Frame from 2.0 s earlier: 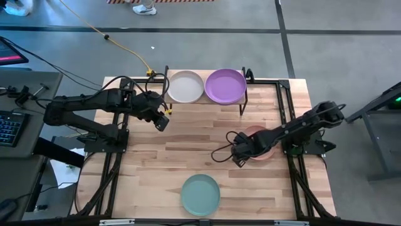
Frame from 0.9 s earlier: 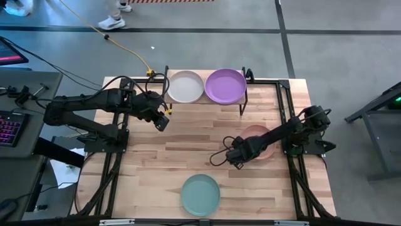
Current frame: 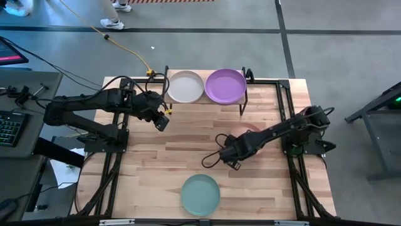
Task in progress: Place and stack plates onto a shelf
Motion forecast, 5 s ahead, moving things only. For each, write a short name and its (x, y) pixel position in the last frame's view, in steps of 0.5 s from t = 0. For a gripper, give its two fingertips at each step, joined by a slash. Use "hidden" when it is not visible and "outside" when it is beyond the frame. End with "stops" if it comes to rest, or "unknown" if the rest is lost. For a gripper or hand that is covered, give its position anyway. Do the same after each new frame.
pink plate: (246, 139) (240, 136) (225, 125) (209, 104) (189, 90) (179, 85) (181, 83) (182, 82) stops
robot's left gripper: (165, 117)/(167, 119) (164, 118)/(167, 120) (163, 118)/(165, 121) (160, 119)/(162, 121) (150, 113)/(153, 115) (147, 110)/(150, 112) stops
robot's right gripper: (240, 151)/(240, 151) (229, 151)/(229, 151) (228, 143)/(228, 143) (214, 123)/(214, 123) (199, 108)/(199, 108) (192, 102)/(192, 102) (192, 103)/(192, 103) (193, 94)/(193, 94) (193, 96)/(193, 95) (194, 94)/(193, 92) (194, 96)/(192, 91)

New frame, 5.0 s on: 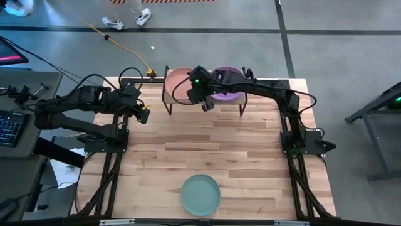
teal plate: (200, 195) (200, 195) (200, 195) (200, 195) (200, 195) (200, 195) (200, 195) (200, 195) (199, 196) (197, 195) (195, 187)
robot's left gripper: (147, 109)/(150, 111) (147, 111)/(150, 112) (164, 124)/(166, 127) (178, 147)/(181, 150) (185, 161)/(187, 164) (187, 174)/(189, 177) (188, 177)/(190, 181) (187, 177)/(189, 180) (188, 180)/(190, 183) (188, 181)/(188, 181) (186, 173)/(186, 173)
robot's right gripper: (194, 96)/(192, 91) (203, 107)/(202, 103) (216, 120)/(215, 115) (218, 123)/(217, 118) (217, 126)/(218, 122) (217, 131)/(218, 126) (217, 131)/(218, 126) (217, 132)/(218, 127) (217, 132)/(218, 127) (217, 132)/(218, 127) (219, 123)/(220, 118)

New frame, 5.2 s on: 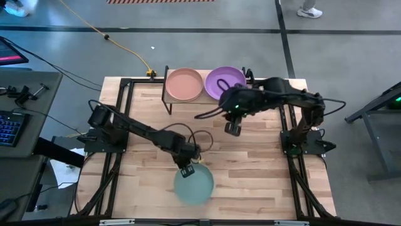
teal plate: (194, 184) (195, 157) (193, 114) (189, 97) (184, 80) (184, 78) (184, 80) (184, 79) (185, 83) stops
robot's left gripper: (186, 167)/(186, 167) (186, 142)/(186, 142) (179, 105)/(179, 105) (170, 77)/(170, 77) (168, 69)/(168, 69) (167, 71)/(167, 71) (169, 71)/(169, 71) (169, 71)/(169, 71) (168, 71)/(170, 72) (167, 70)/(169, 71) (150, 75)/(152, 77)
robot's right gripper: (223, 117)/(224, 112) (228, 106)/(229, 101) (223, 89)/(225, 85) (216, 72)/(218, 68) (213, 72)/(215, 69) (214, 74)/(217, 71) (214, 74)/(217, 71) (215, 75)/(218, 72) (215, 75)/(218, 72) (217, 77)/(220, 74) (217, 83)/(219, 79)

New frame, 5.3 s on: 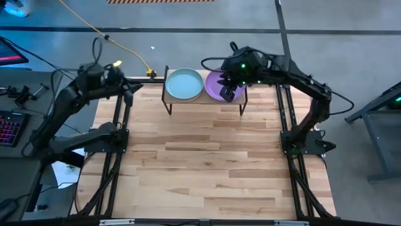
robot's left gripper: (141, 82)/(143, 84) (136, 91)/(138, 93) (149, 104)/(150, 106) (154, 107)/(155, 108) (155, 105)/(155, 106) (155, 105)/(155, 106) (155, 105)/(155, 106) (157, 117)/(157, 119) (157, 128)/(156, 129) stops
robot's right gripper: (218, 81)/(220, 77) (221, 97)/(222, 93) (235, 114)/(235, 111) (242, 123)/(242, 120) (243, 127)/(243, 124) (244, 129)/(244, 126) (244, 129)/(244, 126) (247, 125)/(247, 121) (253, 120)/(253, 116) stops

